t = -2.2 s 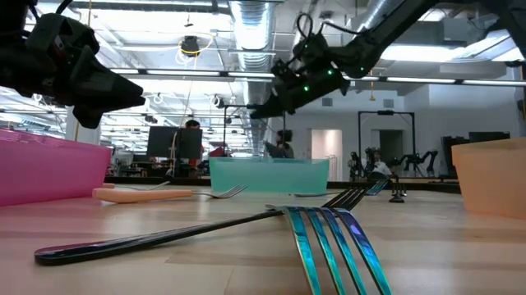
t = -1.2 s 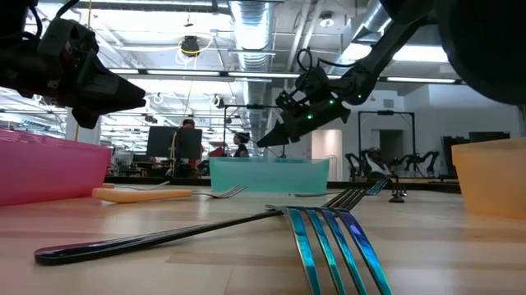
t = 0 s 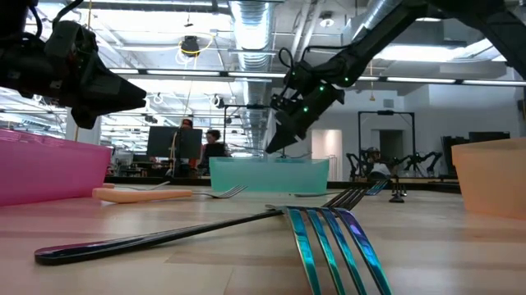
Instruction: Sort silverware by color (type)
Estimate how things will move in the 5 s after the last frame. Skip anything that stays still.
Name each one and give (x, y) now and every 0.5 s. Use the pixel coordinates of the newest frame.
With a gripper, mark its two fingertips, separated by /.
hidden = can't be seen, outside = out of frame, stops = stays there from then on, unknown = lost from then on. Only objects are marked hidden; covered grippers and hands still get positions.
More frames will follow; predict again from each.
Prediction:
robot's right gripper: (265, 151)/(265, 151) (273, 178)/(273, 178) (276, 182)/(276, 182) (275, 181)/(275, 181) (274, 181)/(275, 181) (274, 181)/(276, 181) (267, 141)/(269, 143) (300, 86)/(301, 89) (372, 31)/(371, 36) (419, 52)/(419, 57) (424, 113)/(427, 117)

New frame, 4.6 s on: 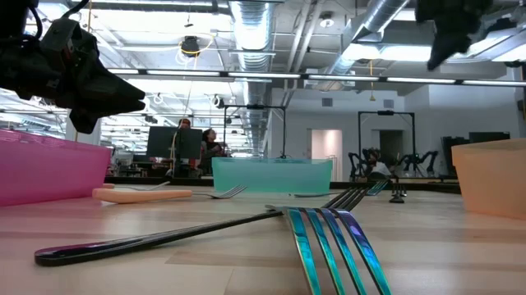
black fork: (205, 228) (205, 228) (205, 228) (205, 228) (224, 227) (238, 219) (245, 214) (247, 172) (250, 129) (287, 93) (348, 51)
iridescent fork: (332, 244) (332, 244) (332, 244) (332, 244) (364, 244) (376, 245) (379, 245) stops
robot's right gripper: (427, 62)/(427, 67) (412, 118)/(414, 123) (338, 68)/(333, 77) (268, 89)/(257, 92) (279, 224)/(256, 217) (285, 234)/(273, 229) (277, 231)/(276, 230) (264, 184)/(263, 184) (239, 121)/(239, 121) (257, 96)/(258, 96) (330, 51)/(330, 51)

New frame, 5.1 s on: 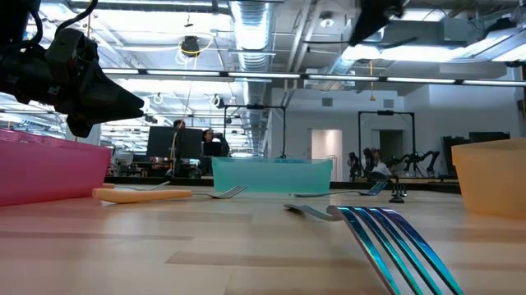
black fork: (360, 43) (409, 60) (458, 78) (510, 96) hidden hidden hidden hidden hidden hidden hidden
robot's right gripper: (346, 46)/(347, 46) (414, 55)/(415, 56) (453, 88)/(454, 89) (511, 93)/(512, 94) outside outside outside outside outside outside outside

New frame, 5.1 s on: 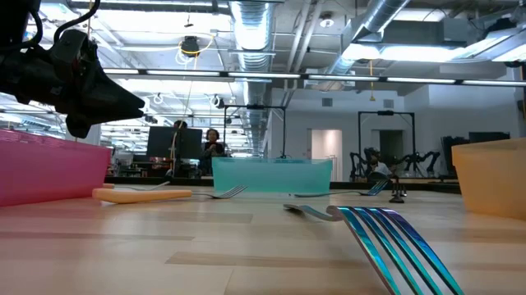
robot's left gripper: (143, 113)/(145, 105) (143, 113)/(145, 105) (144, 110)/(144, 101) (149, 73)/(146, 60) (143, 11)/outside (138, 23)/(134, 8) (140, 28)/(136, 13) (140, 40)/(138, 27) stops
robot's right gripper: outside outside outside (504, 27)/(497, 33) outside outside outside/(373, 2) (387, 97)/(392, 101) (373, 129)/(378, 134) (309, 103)/(313, 110) (241, 99)/(245, 104)

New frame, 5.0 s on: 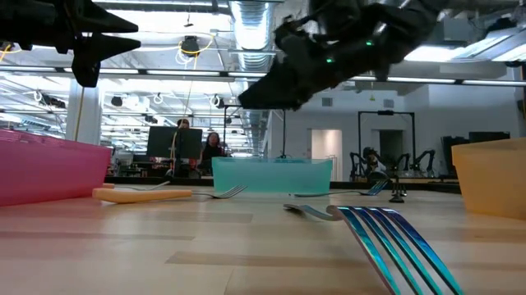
orange-handled fork: (166, 194) (166, 194) (166, 194) (166, 194) (166, 194) (169, 194) (172, 192) (172, 191) (176, 187) (182, 173) (173, 143)
robot's right gripper: (239, 101)/(242, 105) (190, 103)/(193, 107) (165, 140)/(165, 140) (181, 174)/(178, 170) (187, 214)/(184, 208) (195, 219)/(196, 218) (184, 211)/(187, 211) (178, 207)/(182, 208) (178, 193)/(181, 194) (181, 182)/(184, 183) (173, 145)/(176, 145)

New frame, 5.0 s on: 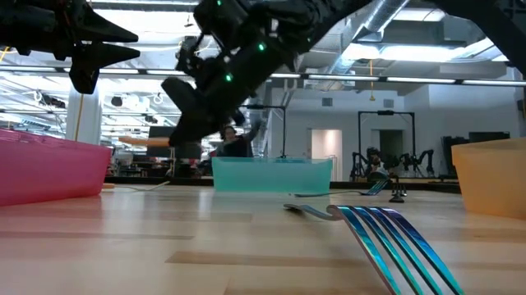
orange-handled fork: (173, 143) (149, 116) (115, 96) (95, 94) (74, 92) (57, 94) (56, 108) (56, 119) (57, 127) (56, 125) (51, 120)
robot's left gripper: (140, 53)/(138, 40) (140, 53)/(138, 40) (140, 53)/(138, 40) (140, 53)/(138, 40) (140, 52)/(138, 39) (139, 50)/(138, 36) (139, 49)/(137, 35) stops
robot's right gripper: (173, 145)/(176, 145) (157, 121)/(159, 119) (131, 97)/(131, 93) (104, 66)/(103, 61) (98, 49)/(98, 45) (67, 98)/(67, 93) (71, 117)/(68, 110) (69, 125)/(64, 118) (61, 122)/(56, 115) (67, 124)/(64, 117) (63, 121)/(60, 114)

